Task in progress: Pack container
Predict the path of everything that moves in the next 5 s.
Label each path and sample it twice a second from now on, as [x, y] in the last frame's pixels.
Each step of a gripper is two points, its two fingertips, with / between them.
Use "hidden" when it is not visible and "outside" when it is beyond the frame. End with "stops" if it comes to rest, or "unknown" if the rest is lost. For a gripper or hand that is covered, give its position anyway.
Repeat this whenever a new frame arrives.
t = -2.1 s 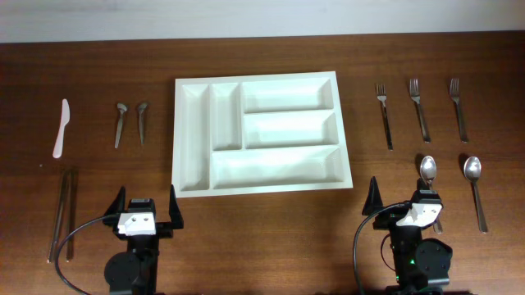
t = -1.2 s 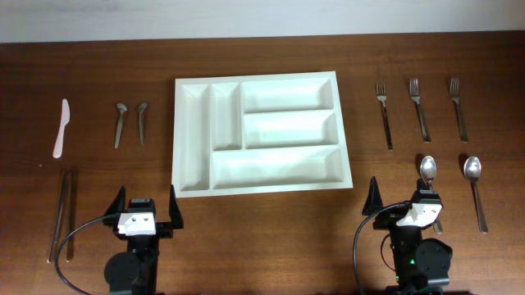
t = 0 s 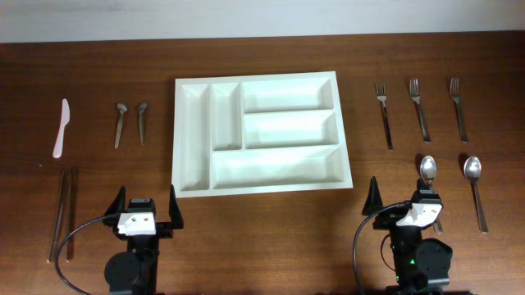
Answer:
robot's right gripper: [374, 179]/[417, 180] [374, 179]/[417, 180] [371, 180]/[413, 180] [380, 174]/[425, 174] [392, 133]/[443, 130] [377, 144]/[418, 140] [370, 113]/[407, 109] [382, 106]/[419, 106] [375, 116]/[409, 114] [371, 119]/[404, 116] [371, 115]/[403, 112]

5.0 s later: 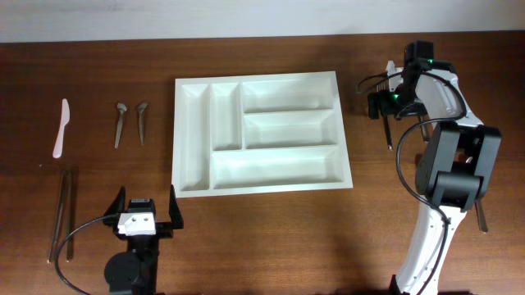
slim dark-handled fork: [385, 116] [385, 116] [385, 116] [385, 116] [385, 115] [387, 113] [382, 98] [350, 84] [303, 92] [277, 100] [250, 108]
robot's right gripper: [371, 115]/[403, 112] [370, 117]/[402, 114] [375, 115]/[397, 113] [381, 113]/[391, 112] [385, 112]/[387, 112] [386, 112]/[386, 112] [390, 92]/[390, 92] [341, 71]/[341, 71] [287, 88]/[287, 88] [259, 92]/[259, 92] [237, 100]/[237, 100]

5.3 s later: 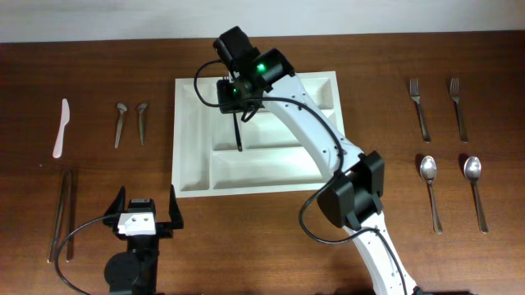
slim dark-handled fork: [234, 113] [237, 113] [264, 109] [301, 102] [304, 102] [303, 107] [291, 122] [289, 119] [289, 125] [289, 131] [289, 135]
robot's right gripper: [231, 106]/[231, 106] [229, 107]/[230, 107] [268, 99]/[269, 99] [295, 98]/[295, 98] [296, 100]/[296, 100] [299, 108]/[299, 108] [286, 124]/[286, 123] [283, 120]/[283, 120] [286, 127]/[286, 127] [284, 131]/[284, 131] [285, 139]/[285, 138]

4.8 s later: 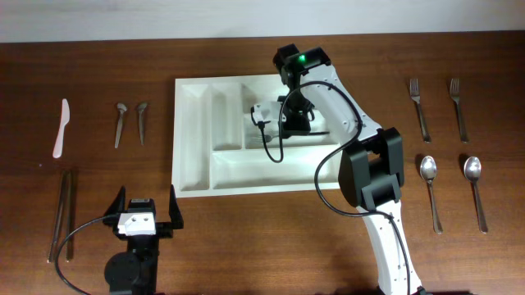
robot's right gripper: [285, 138]/[285, 138] [286, 143]/[284, 133] [284, 122]/[285, 88] [318, 77]/[339, 41] [383, 57]/[426, 37] [445, 82]/[487, 86] [430, 71]/[469, 73] [420, 92]/[454, 85] [412, 105]/[444, 97] [407, 101]/[438, 94] [406, 104]/[436, 96]

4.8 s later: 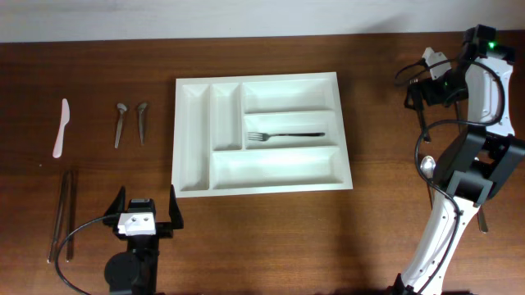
robot's right gripper: [406, 105]/[436, 97] [405, 102]/[436, 98] [409, 105]/[441, 100] [406, 112]/[438, 108] [407, 110]/[440, 106] [406, 111]/[439, 107] [407, 113]/[435, 110] [415, 110]/[428, 109] [417, 109]/[427, 108] [405, 105]/[414, 103] [406, 104]/[412, 103]

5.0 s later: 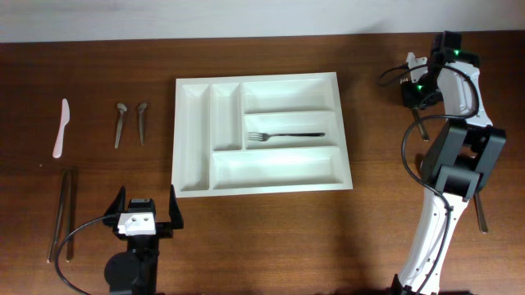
silver fork: [415, 110] [414, 110] [414, 110] [414, 111] [406, 107] [381, 95] [330, 103] [303, 116] [301, 130] [296, 131] [296, 136]
robot's right gripper: [406, 104]/[412, 103] [407, 104]/[411, 104] [408, 104]/[410, 104] [410, 106]/[410, 106] [409, 96]/[409, 96] [375, 83]/[376, 83] [315, 102]/[315, 101] [290, 116]/[290, 116] [291, 137]/[291, 136] [287, 133]/[287, 132] [287, 139]/[287, 138]

